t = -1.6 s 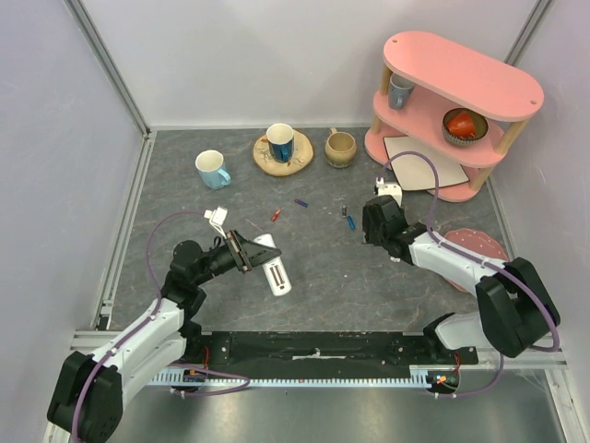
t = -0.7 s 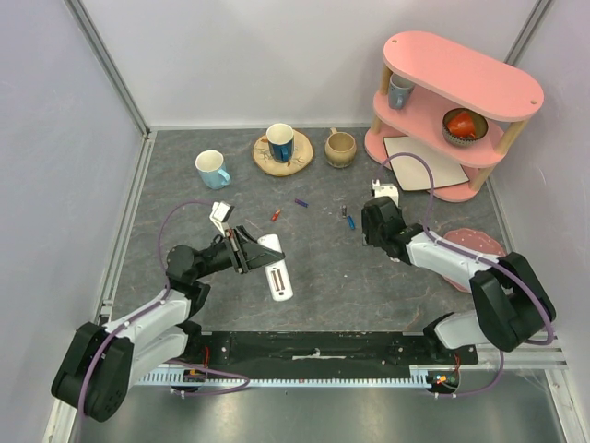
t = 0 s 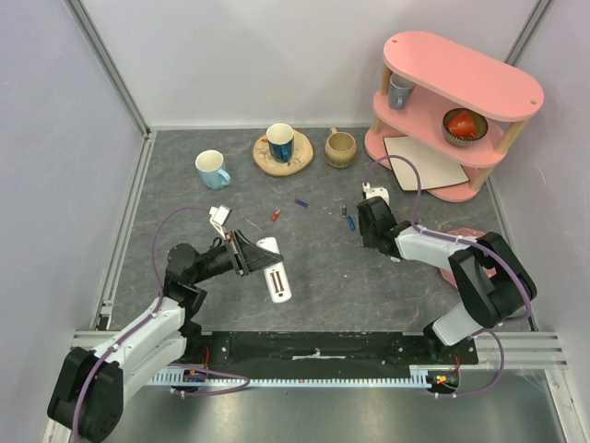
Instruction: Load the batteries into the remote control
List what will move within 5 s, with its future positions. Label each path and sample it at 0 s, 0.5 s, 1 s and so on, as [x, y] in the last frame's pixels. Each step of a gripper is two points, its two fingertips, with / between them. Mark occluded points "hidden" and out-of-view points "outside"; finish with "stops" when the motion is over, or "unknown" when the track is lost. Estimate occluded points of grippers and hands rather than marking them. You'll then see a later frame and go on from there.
robot's right gripper: [367, 238]/[378, 236] [367, 238]/[372, 238] [354, 243]/[354, 243] [337, 245]/[337, 245] [340, 250]/[340, 250] [339, 256]/[341, 253] [332, 240]/[349, 225] [323, 246]/[347, 250] [334, 251]/[357, 257] stops

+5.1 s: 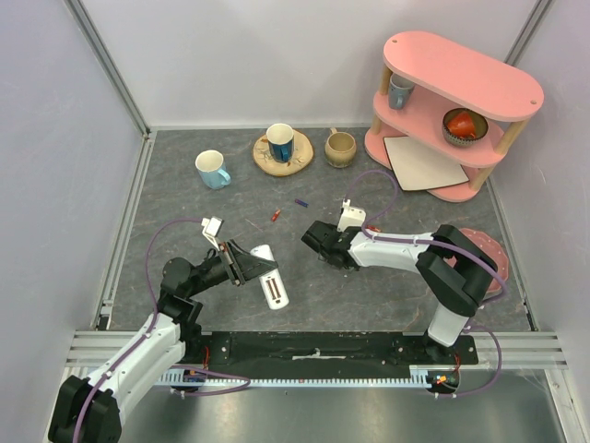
robot's right gripper: [333, 253]/[353, 258] [337, 253]/[350, 257] [336, 252]/[350, 253] [328, 249]/[338, 239] [334, 265]/[340, 253] [333, 263]/[343, 248] [329, 252]/[347, 237] [330, 247]/[346, 251] [334, 254]/[346, 259] [338, 256]/[345, 259] [341, 258]/[341, 258]

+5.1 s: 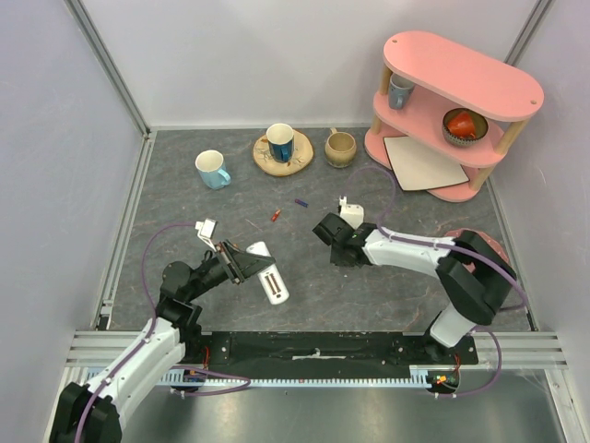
white remote control: [267, 272] [274, 266] [279, 261] [279, 259] [280, 258] [280, 258] [280, 258] [280, 258] [281, 257] [283, 255] [286, 254]
robot's left gripper: [273, 258]/[274, 258] [277, 250]/[277, 248] [284, 246]/[284, 245] [284, 244]/[284, 243] [284, 243]/[284, 242] [284, 243]/[284, 241] [285, 244]/[285, 242] [284, 243]/[284, 241] [283, 242]/[284, 241] [285, 240]/[285, 239] [291, 240]/[291, 238]
robot's right gripper: [342, 259]/[342, 259] [324, 246]/[324, 246] [299, 270]/[299, 270] [290, 275]/[290, 275] [290, 272]/[290, 272] [287, 269]/[288, 268] [279, 270]/[285, 265] [276, 269]/[285, 262] [276, 265]/[290, 256] [311, 243]/[332, 236] [299, 263]/[312, 255]

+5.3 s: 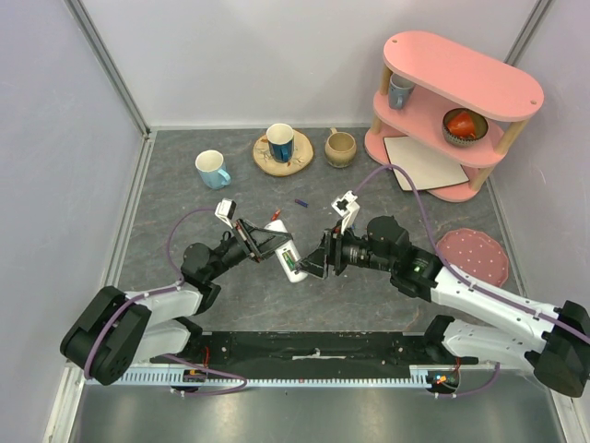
robot's right gripper: [295, 265]/[305, 257] [294, 269]/[303, 261] [294, 269]/[303, 261] [295, 270]/[304, 262] [292, 271]/[301, 264] [291, 273]/[299, 266] [288, 271]/[296, 264] [291, 261]/[303, 251] [292, 253]/[302, 245] [295, 260]/[305, 253] [291, 260]/[299, 253]

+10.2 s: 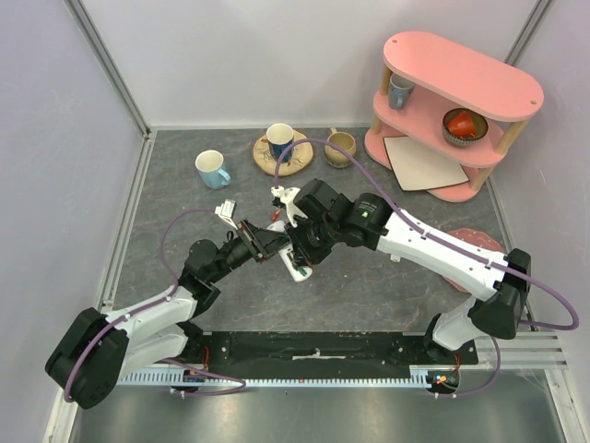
robot's right gripper: [297, 263]/[297, 263] [295, 257]/[295, 257] [293, 259]/[293, 259] [291, 260]/[291, 260] [291, 261]/[292, 260] [288, 262]/[294, 259] [285, 254]/[296, 248] [292, 235]/[306, 228] [314, 255]/[329, 246] [307, 259]/[321, 246] [303, 263]/[317, 250]

